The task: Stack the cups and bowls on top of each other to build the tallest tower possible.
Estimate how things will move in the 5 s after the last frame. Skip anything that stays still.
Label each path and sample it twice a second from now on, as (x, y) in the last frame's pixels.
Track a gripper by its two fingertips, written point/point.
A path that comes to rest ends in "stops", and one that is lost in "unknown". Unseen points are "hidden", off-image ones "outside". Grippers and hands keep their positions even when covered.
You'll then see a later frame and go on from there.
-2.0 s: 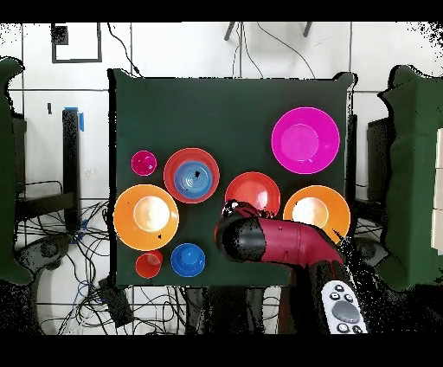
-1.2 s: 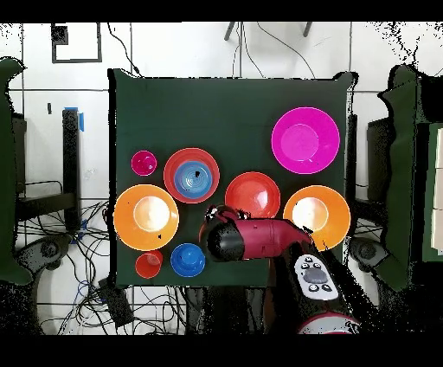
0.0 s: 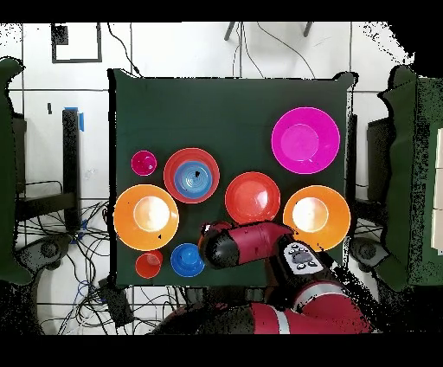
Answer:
gripper: (215, 224)/(227, 225) (215, 218)/(227, 218) (218, 212)/(231, 212) (219, 206)/(232, 206) (223, 200)/(236, 201) (224, 200)/(237, 200) (222, 203)/(234, 203) stops

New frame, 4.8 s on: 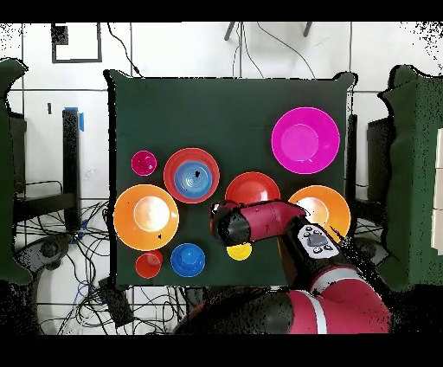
red bowl: (253, 199) (255, 198) (257, 197) (258, 197) (261, 201) (259, 200) (252, 199) (231, 196) (199, 197) (194, 197) (200, 189)
gripper: (222, 204)/(234, 204) (227, 202)/(231, 202) (229, 199)/(231, 199) (230, 198)/(232, 198) (236, 197)/(236, 197) (235, 198)/(235, 198) (226, 197)/(226, 197) (203, 195)/(203, 195) (171, 198)/(171, 198) (165, 199)/(165, 199) (172, 192)/(172, 192)

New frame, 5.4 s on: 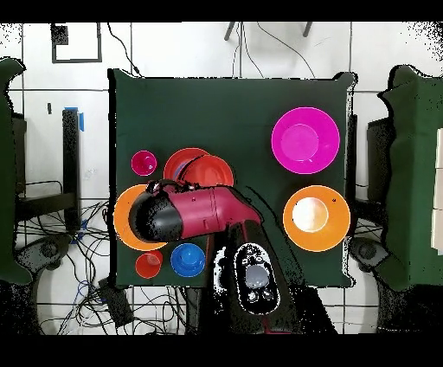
red bowl: (206, 182) (210, 179) (204, 178) (198, 175) (196, 170) (198, 167) (198, 169) (199, 172) (199, 174) (191, 179) (191, 179)
gripper: (178, 182)/(178, 182) (181, 178)/(181, 178) (175, 176)/(175, 176) (168, 174)/(168, 174) (165, 166)/(165, 166) (167, 161)/(167, 161) (169, 165)/(169, 165) (171, 167)/(171, 167) (171, 167)/(176, 168) (163, 164)/(177, 167) (162, 160)/(176, 163)

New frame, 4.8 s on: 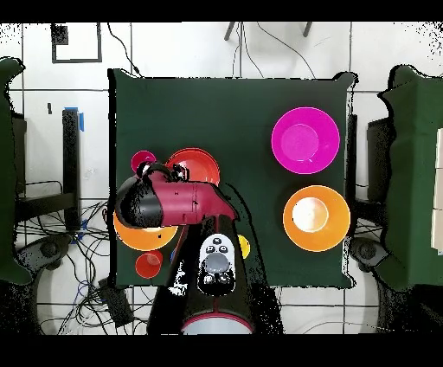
gripper: (162, 161)/(176, 164) (161, 160)/(176, 163) (162, 160)/(176, 163) (162, 162)/(177, 166) (164, 165)/(178, 168) (167, 166)/(181, 169) (167, 166)/(180, 169) (165, 170)/(179, 173) (169, 181)/(183, 186) (176, 185)/(191, 190) (191, 183)/(205, 189)

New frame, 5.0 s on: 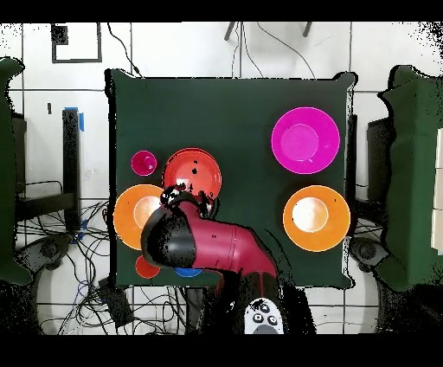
gripper: (188, 184)/(202, 190) (198, 182)/(212, 189) (211, 179)/(225, 186) (218, 179)/(232, 185) (213, 181)/(227, 187) (211, 181)/(225, 187) (209, 180)/(224, 186) stops

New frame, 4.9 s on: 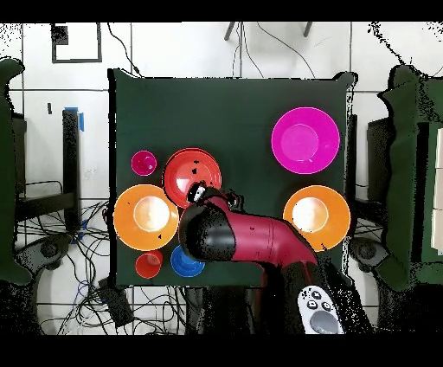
gripper: (208, 182)/(222, 187) (208, 182)/(222, 187) (194, 185)/(209, 189) (175, 201)/(190, 204) (173, 214)/(188, 217) (178, 215)/(193, 219) (177, 217)/(192, 221) (167, 222)/(181, 226) (166, 221)/(180, 226) (170, 213)/(184, 218) (171, 204)/(185, 209)

